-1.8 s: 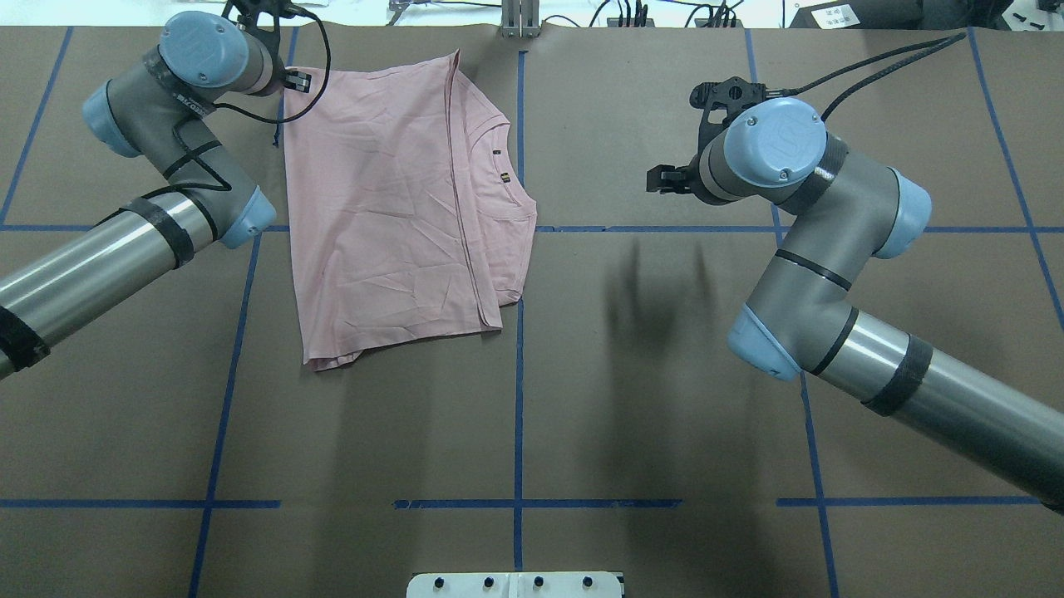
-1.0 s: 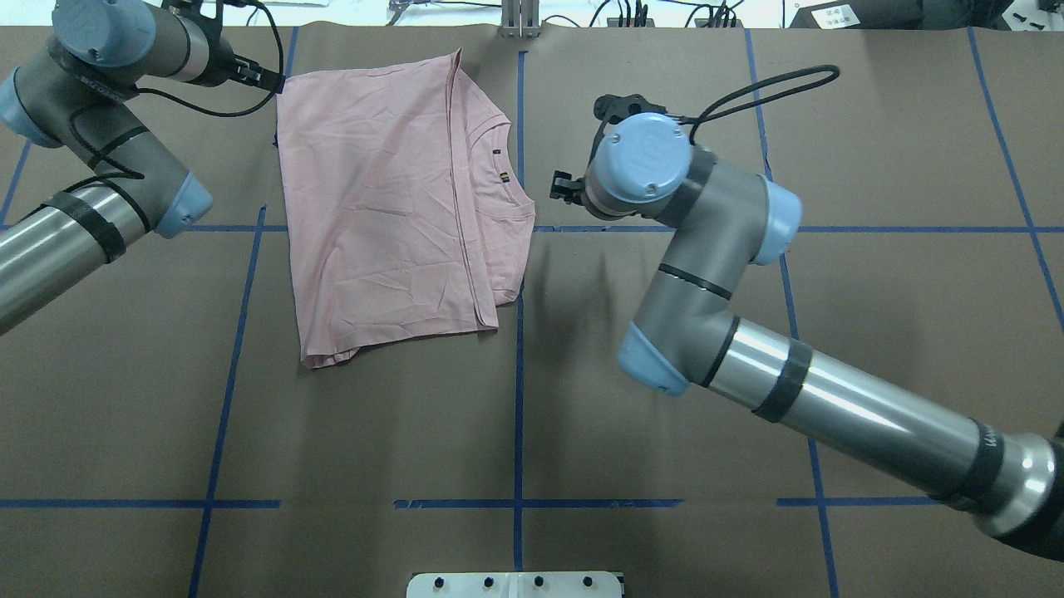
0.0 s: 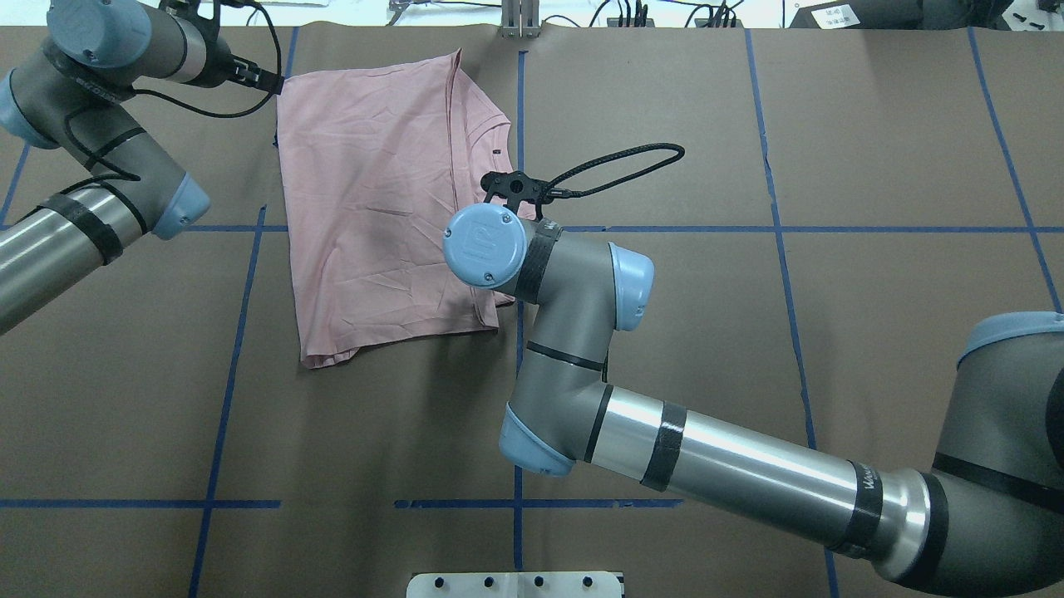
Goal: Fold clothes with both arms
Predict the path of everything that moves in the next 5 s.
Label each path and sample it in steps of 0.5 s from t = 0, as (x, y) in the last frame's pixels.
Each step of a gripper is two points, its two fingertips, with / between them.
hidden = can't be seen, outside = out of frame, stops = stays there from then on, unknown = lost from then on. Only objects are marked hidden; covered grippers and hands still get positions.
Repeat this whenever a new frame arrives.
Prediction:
pink shirt: (399, 206) (399, 206) (399, 206) (403, 210) (419, 224) (438, 244) (463, 275) (487, 305) stops
robot's left gripper: (225, 63)/(279, 85) (226, 65)/(279, 86) (224, 68)/(277, 88) (222, 69)/(275, 90) (222, 68)/(276, 89) (224, 69)/(277, 89) (224, 70)/(278, 90) (234, 70)/(288, 89) (282, 144)/(335, 152) (293, 296)/(347, 296) (322, 420)/(384, 412)
robot's right gripper: (503, 266)/(531, 272) (506, 272)/(532, 277) (509, 278)/(525, 281) (512, 282)/(518, 283) (522, 283)/(523, 283) (577, 335)/(578, 335) (596, 408)/(597, 408) (579, 417)/(616, 420) (564, 412)/(632, 418) (566, 401)/(633, 408) (565, 399)/(633, 406)

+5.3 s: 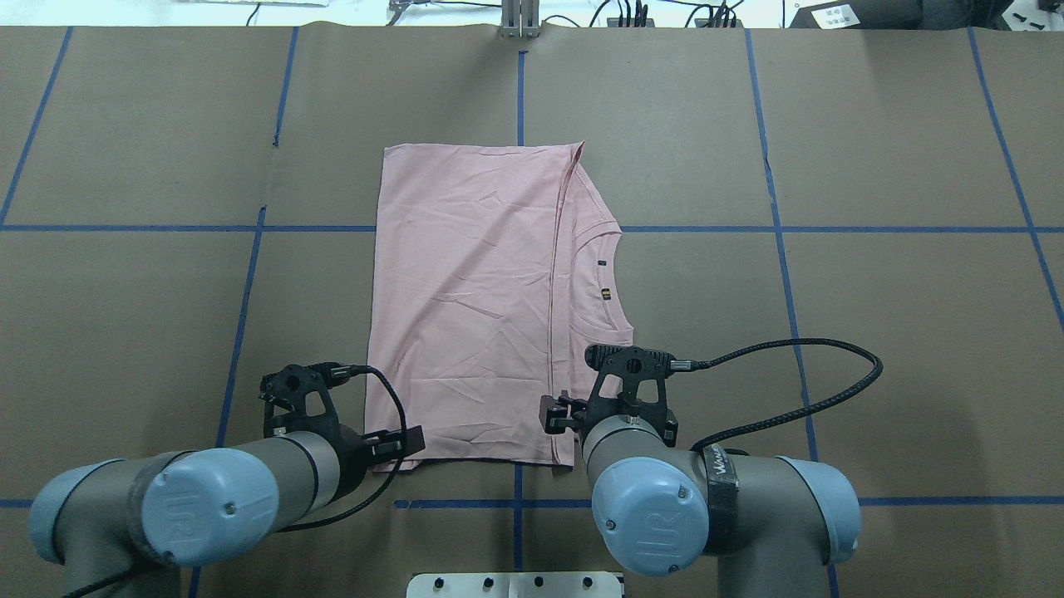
robot's left gripper: (351, 445)/(414, 434) (370, 440)/(412, 434) (363, 442)/(404, 437) (357, 447)/(398, 442) (373, 451)/(390, 449) (381, 454)/(383, 454) stops
robot's right gripper: (565, 398)/(633, 406) (566, 398)/(633, 406) (567, 398)/(634, 405) (567, 398)/(635, 405) (569, 397)/(636, 405) (568, 399)/(634, 407) (564, 400)/(613, 409) (557, 403)/(600, 410) (553, 414)/(589, 421) (557, 424)/(595, 430) (558, 425)/(595, 432)

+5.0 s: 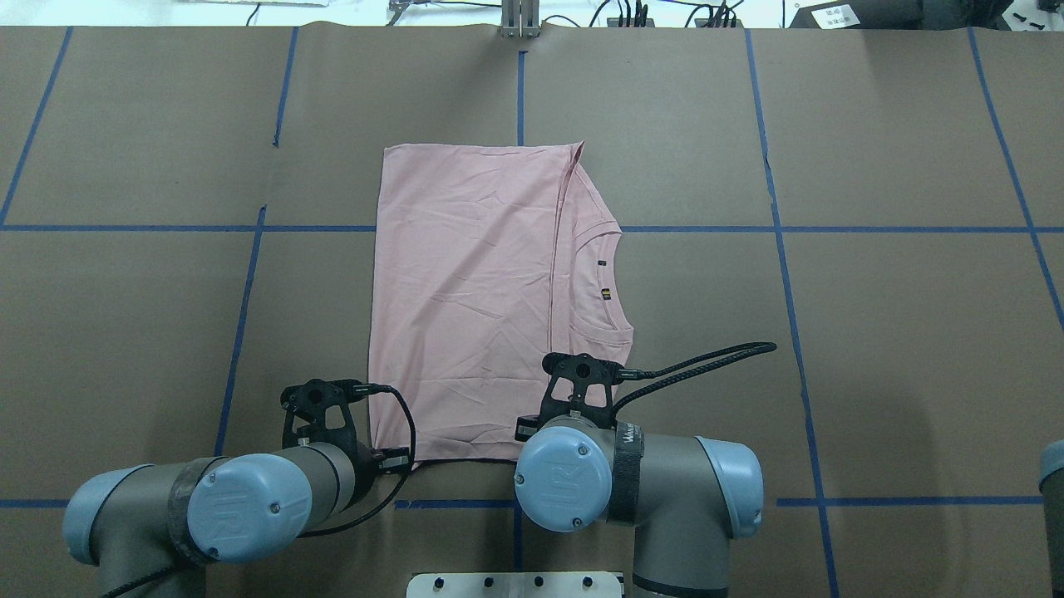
robot's right gripper: (558, 425)/(595, 432) (559, 428)/(596, 434) (560, 430)/(595, 437) (565, 432)/(590, 437) (577, 434)/(579, 435) (572, 424)/(588, 427) (565, 420)/(607, 427) (567, 424)/(601, 431) (583, 429)/(585, 429) (579, 422)/(582, 422) (577, 414)/(579, 415)

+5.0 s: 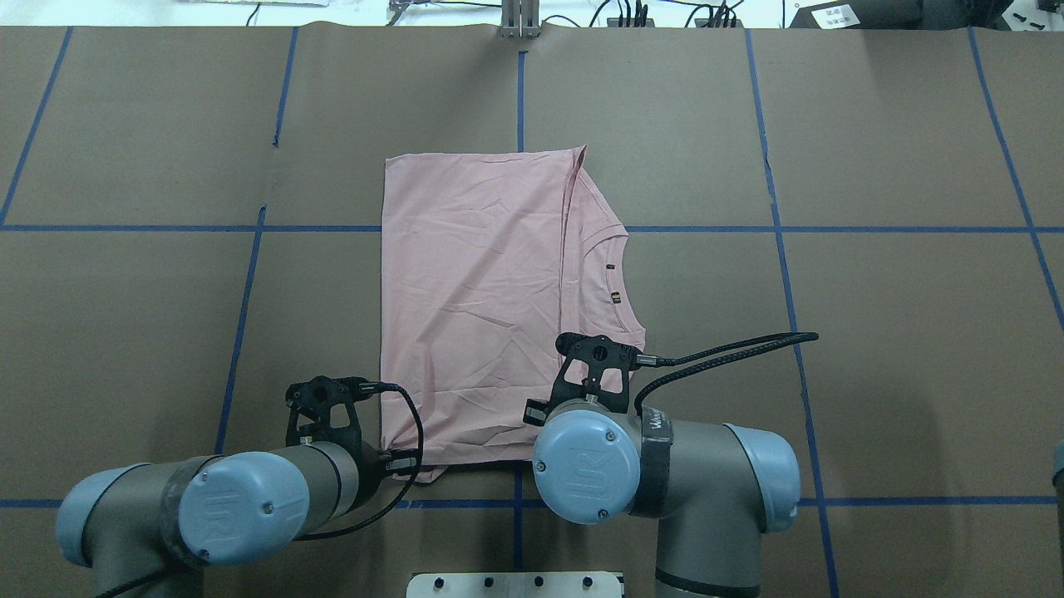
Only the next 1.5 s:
pink shirt: (502, 314) (502, 362) (503, 385) (504, 370)
robot's left gripper: (392, 456)/(393, 456) (377, 476)/(379, 476) (357, 480)/(359, 480) (388, 382)/(390, 382)
robot's right gripper: (577, 414)/(579, 414) (606, 430)/(609, 430) (628, 448)/(631, 448) (607, 389)/(610, 390)

